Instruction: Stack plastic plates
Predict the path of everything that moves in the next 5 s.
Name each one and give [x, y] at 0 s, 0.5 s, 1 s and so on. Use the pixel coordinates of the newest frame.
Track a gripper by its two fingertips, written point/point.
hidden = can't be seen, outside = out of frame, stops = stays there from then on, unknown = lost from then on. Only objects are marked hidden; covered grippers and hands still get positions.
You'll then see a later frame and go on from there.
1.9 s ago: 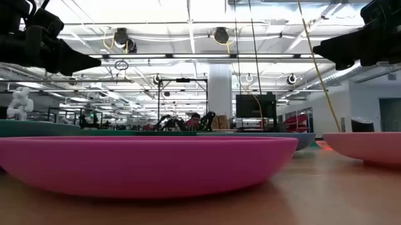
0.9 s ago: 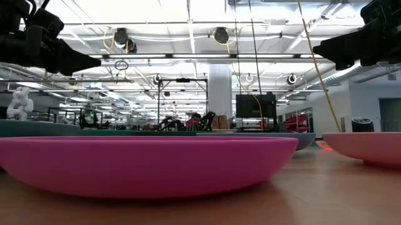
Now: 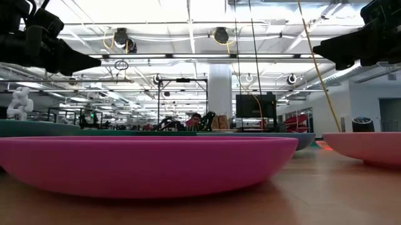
robot's left gripper: [100, 63]/[100, 63] [100, 63]/[100, 63] [101, 60]/[101, 60] [90, 6]/[89, 5] outside outside outside stops
robot's right gripper: [321, 53]/[314, 58] [321, 53]/[314, 58] [321, 50]/[314, 56] [300, 10]/[296, 20] outside/[259, 2] outside outside [75, 5]/[87, 22] [70, 75]/[86, 89] [74, 79]/[90, 93] [62, 63]/[79, 79]

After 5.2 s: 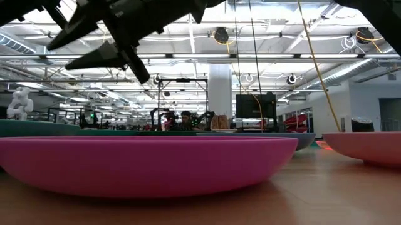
teal green plastic plate: [13, 144] [13, 144] [13, 144] [13, 144] [13, 144] [13, 144] [14, 144] [11, 143] [14, 102] [24, 36] [81, 26]
robot's right gripper: [51, 48]/[67, 65] [44, 43]/[60, 60] [26, 34]/[43, 51] [54, 79]/[70, 88] [66, 94]/[89, 105] [71, 124]/[97, 132] [63, 135]/[90, 143] [66, 133]/[77, 138] [53, 123]/[55, 123] [54, 60]/[54, 60] [154, 43]/[154, 43]

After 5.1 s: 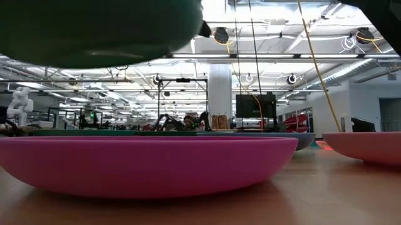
teal green plastic plate: [95, 26] [127, 60] [158, 95] [183, 123] [183, 128] [182, 133] stops
robot's left gripper: outside outside outside outside outside [94, 4]/[93, 3] [117, 26]/[118, 26] [129, 42]/[129, 42] [83, 104]/[82, 104] [84, 111]/[82, 112] [93, 110]/[88, 115]
robot's right gripper: [163, 46]/[163, 46] [186, 66]/[186, 66] [200, 97]/[200, 97] [207, 119]/[207, 119] [205, 118]/[207, 120] [201, 96]/[205, 99] [210, 50]/[211, 55] [243, 35]/[241, 40] [252, 53]/[250, 58] [256, 58]/[253, 63] [256, 58]/[253, 63]

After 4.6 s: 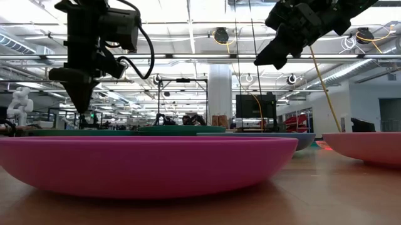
robot's left gripper: [85, 110]/[83, 112] [91, 114]/[86, 119] [82, 128]/[76, 134] [83, 129]/[81, 132] [81, 130]/[81, 130] [75, 120]/[75, 120] [83, 97]/[83, 97] [84, 100]/[84, 100] [77, 117]/[76, 118] [84, 121]/[77, 126] [79, 125]/[73, 131]

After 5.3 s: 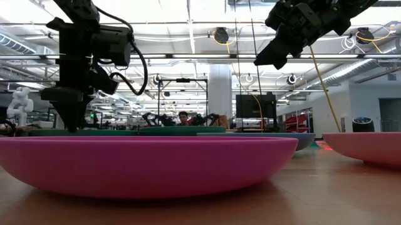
green plastic plate: [83, 137] [83, 137] [84, 136] [93, 123] [106, 103] [157, 87] [170, 79] [176, 104] [181, 123] [182, 131] [182, 131]
robot's left gripper: [80, 126]/[75, 131] [83, 131]/[78, 136] [82, 132]/[81, 133] [79, 122]/[79, 122] [107, 94]/[107, 94] [159, 72]/[159, 72] [175, 64]/[175, 64] [179, 80]/[180, 80] [179, 80]/[180, 81] [179, 74]/[180, 75] [140, 45]/[141, 46]
robot's right gripper: [256, 58]/[253, 63] [256, 58]/[253, 63] [256, 58]/[253, 63] [256, 58]/[253, 63] [256, 58]/[253, 63] [256, 58]/[253, 63] [256, 58]/[253, 63] [256, 58]/[253, 63] [256, 58]/[253, 63] [254, 60]/[253, 65] [251, 67]/[253, 73]

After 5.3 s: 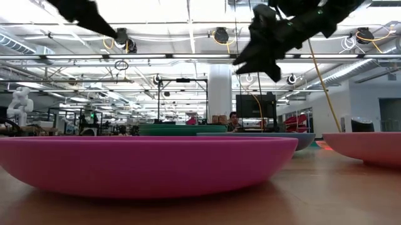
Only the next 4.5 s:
blue plastic plate: [256, 142] [256, 142] [256, 142] [256, 142] [256, 142] [253, 142] [235, 122] [202, 86] [185, 82] [187, 105]
robot's left gripper: [118, 36]/[118, 36] [96, 13]/[96, 11] stops
robot's right gripper: [231, 64]/[234, 72] [210, 58]/[215, 65] [276, 106]/[281, 107] [277, 127]/[283, 128] [274, 143]/[280, 143] [270, 143]/[271, 143] [260, 122]/[260, 122] [225, 90]/[225, 90] [211, 90]/[211, 90] [214, 110]/[214, 111]

